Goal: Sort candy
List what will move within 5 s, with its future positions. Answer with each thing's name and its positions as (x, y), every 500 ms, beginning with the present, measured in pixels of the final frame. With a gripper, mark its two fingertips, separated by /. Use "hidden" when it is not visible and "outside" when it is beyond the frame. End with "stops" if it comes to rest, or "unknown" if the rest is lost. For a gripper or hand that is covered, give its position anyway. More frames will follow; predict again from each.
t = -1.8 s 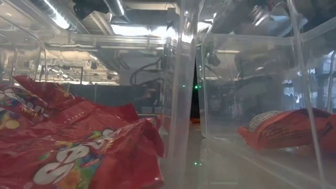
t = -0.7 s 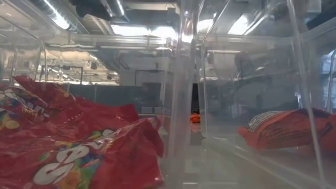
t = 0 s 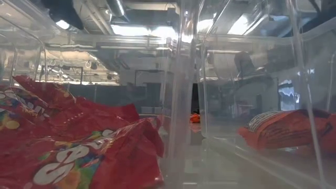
robot's left gripper: (84, 28)/(84, 28) (76, 26)/(76, 26) (77, 26)/(77, 25) (76, 26)/(77, 26) (81, 22)/(81, 22) (86, 18)/(86, 18) (90, 18)/(90, 18) (96, 26)/(96, 26) (96, 31)/(96, 31) stops
robot's right gripper: outside outside outside outside outside (176, 56)/(187, 59) (207, 93)/(213, 92) (201, 98)/(207, 94) (197, 98)/(205, 91) (201, 80)/(217, 83) (199, 93)/(215, 99)

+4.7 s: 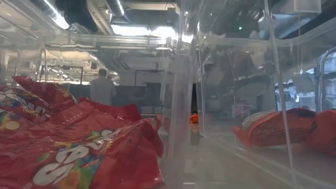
orange Reese's packet: (195, 118) (195, 118) (195, 118) (187, 92) (179, 66) hidden hidden hidden hidden (306, 140) (306, 140)
robot's left gripper: (97, 30)/(97, 30) (97, 30)/(97, 30) (97, 30)/(97, 30) (96, 32)/(96, 31) (95, 32)/(95, 32) (98, 30)/(98, 30) (106, 28)/(106, 28) (106, 28)/(106, 28) (107, 27)/(107, 27) (106, 28)/(106, 28) (104, 30)/(104, 29)
robot's right gripper: (201, 84)/(217, 89) (197, 99)/(213, 104) (198, 112)/(214, 116) (198, 112)/(200, 113) (185, 90)/(185, 90) outside outside (317, 67)/(312, 74) outside/(275, 24) (180, 26)/(182, 29) (163, 63)/(166, 65)

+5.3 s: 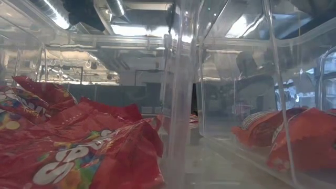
clear plastic bin with Skittles: (79, 100) (79, 100) (79, 100) (79, 100) (84, 92) (83, 90) (83, 89) stops
orange Reese's packet: hidden hidden hidden hidden (159, 118) (159, 118) (159, 118) (159, 118) (159, 118) (157, 107) (147, 63)
robot's left gripper: (104, 30)/(104, 29) (105, 29)/(105, 29) (124, 51)/(127, 48) (158, 62)/(166, 55) (163, 95)/(174, 94) (166, 96)/(178, 95) (164, 99)/(176, 98) (158, 109)/(170, 107) (157, 120)/(169, 118) (160, 115)/(162, 115) (152, 65)/(154, 64)
robot's right gripper: (169, 67)/(177, 71) (175, 71)/(185, 75) (182, 40)/(183, 41) outside outside outside outside outside outside outside outside

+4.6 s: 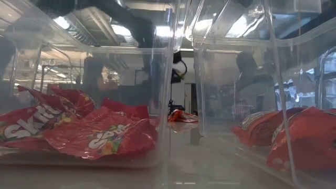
orange Reese's packet: (306, 140) (306, 140) (306, 140) (306, 140) (306, 140) (304, 140) (299, 140) stops
orange Reese's packet: (156, 104) (144, 53) (124, 13) hidden hidden hidden (271, 94) (257, 126) stops
robot's left gripper: (159, 109)/(160, 109) (147, 51)/(149, 50) (127, 19)/(127, 16) outside outside outside (250, 35)/(263, 10) outside (172, 20)/(179, 13) (162, 75)/(174, 71) (166, 99)/(178, 96)
robot's right gripper: outside outside outside (210, 1)/(211, 2) (207, 8)/(207, 9) (208, 7)/(208, 8) (208, 7)/(208, 8) outside outside outside outside

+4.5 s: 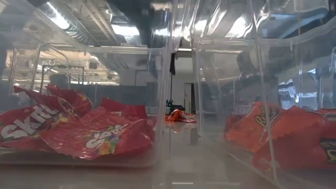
clear plastic bin with Reese's: (264, 88) (264, 88) (264, 88) (264, 88) (264, 88) (264, 88) (264, 88) (264, 88) (266, 88) (270, 87) (272, 86)
orange Reese's packet: (296, 140) (296, 140) (296, 140) (296, 140) (296, 140) (296, 140) (296, 140) (296, 140) (302, 140) (314, 145) (318, 149)
orange Reese's packet: (257, 126) (257, 126) (257, 126) (257, 126) (257, 126) (257, 126) (257, 126) (257, 126) (259, 127) (267, 130) (270, 131)
orange Reese's packet: (177, 115) (177, 115) (177, 115) (177, 115) (178, 90) hidden hidden hidden (276, 17) (284, 80) (288, 122)
robot's left gripper: (162, 75)/(174, 71) (166, 99)/(178, 96) (168, 114)/(180, 112) (171, 116)/(177, 116) (176, 99)/(177, 99) (178, 34)/(179, 33) outside outside (272, 11)/(276, 5) (265, 11)/outside outside

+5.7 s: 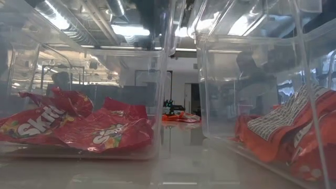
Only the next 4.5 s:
orange Reese's packet: (170, 118) (170, 118) (170, 118) (170, 118) (170, 115) (170, 113) hidden hidden hidden (303, 87)
robot's left gripper: (161, 59)/(173, 55) (164, 99)/(176, 96) (166, 109)/(177, 107) (161, 119)/(172, 117) (165, 118)/(167, 118) (168, 98)/(168, 98) (166, 37)/(166, 37) outside outside (275, 3)/outside

